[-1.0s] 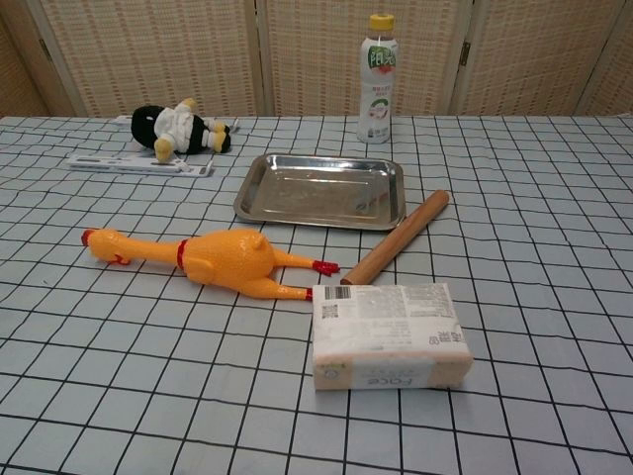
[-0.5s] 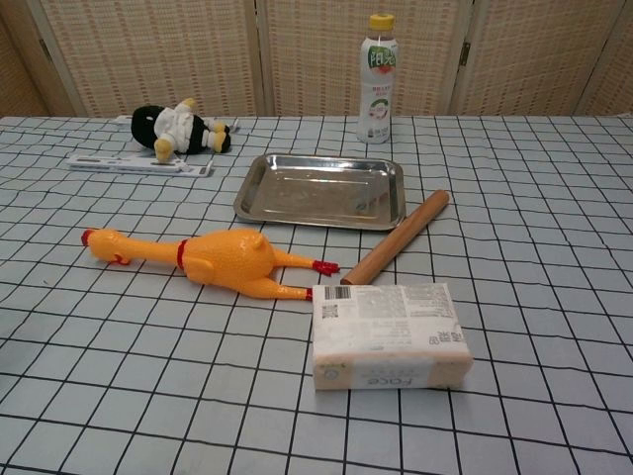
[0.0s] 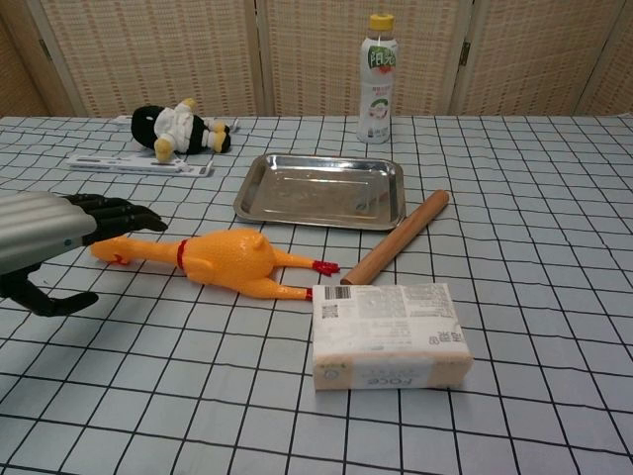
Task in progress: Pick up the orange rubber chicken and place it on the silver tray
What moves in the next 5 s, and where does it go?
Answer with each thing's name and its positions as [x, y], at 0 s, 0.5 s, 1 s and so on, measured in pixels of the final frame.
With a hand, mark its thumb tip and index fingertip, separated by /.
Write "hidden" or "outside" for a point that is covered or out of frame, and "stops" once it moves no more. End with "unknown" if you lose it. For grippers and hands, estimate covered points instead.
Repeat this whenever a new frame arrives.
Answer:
orange rubber chicken: [216, 261] [216, 261] [219, 261] [240, 241] [262, 197] [276, 183] [300, 182] [301, 196] [297, 187] [292, 174] [291, 175]
wooden rolling pin: [396, 240] [396, 240] [396, 240] [402, 243] [423, 248] stops
left robot hand: [95, 297]/[164, 228] [137, 275]/[193, 219] [153, 257]/[175, 237] [166, 232]/[187, 212] [177, 202]/[197, 176] [189, 184]/[209, 158] [211, 191]/[229, 164] [212, 191]/[232, 166] [206, 179]/[224, 156] [199, 171]/[216, 152] [198, 170]/[216, 151]
right robot hand: outside outside outside outside [631, 233]/[573, 108] [419, 224]/[371, 96] [310, 212]/[299, 104] [302, 220]/[299, 157] [306, 215]/[298, 140] [321, 218]/[296, 107] [304, 218]/[295, 124]

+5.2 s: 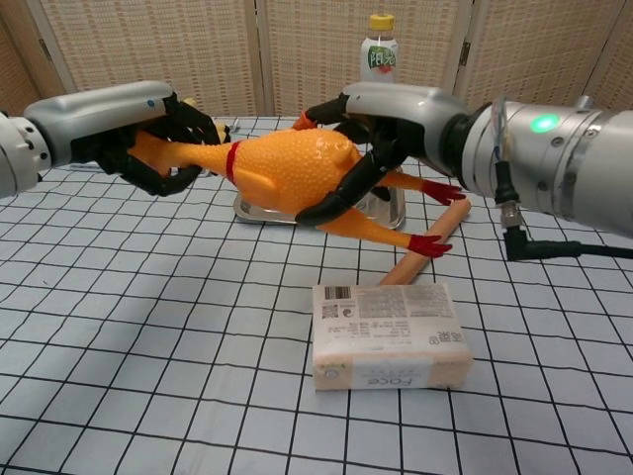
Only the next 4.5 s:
orange rubber chicken: [291, 176] [292, 176] [286, 186] [294, 176] [313, 184] [324, 170] [333, 166] [323, 164] stops
left robot hand: [198, 169]/[217, 150] [200, 172]/[219, 151] [190, 177]/[205, 155] [208, 174]/[221, 153] [245, 180]/[253, 158] [263, 173]/[271, 148] [279, 175]/[300, 133] [273, 179]/[301, 127] [182, 174]/[230, 102] outside
right robot hand: [297, 219]/[294, 131] [307, 225]/[299, 134] [334, 227]/[300, 109] [428, 210]/[379, 98] [518, 193]/[462, 87] [524, 210]/[469, 114] [522, 214]/[466, 118] [540, 212]/[481, 108] [618, 229]/[546, 96] outside

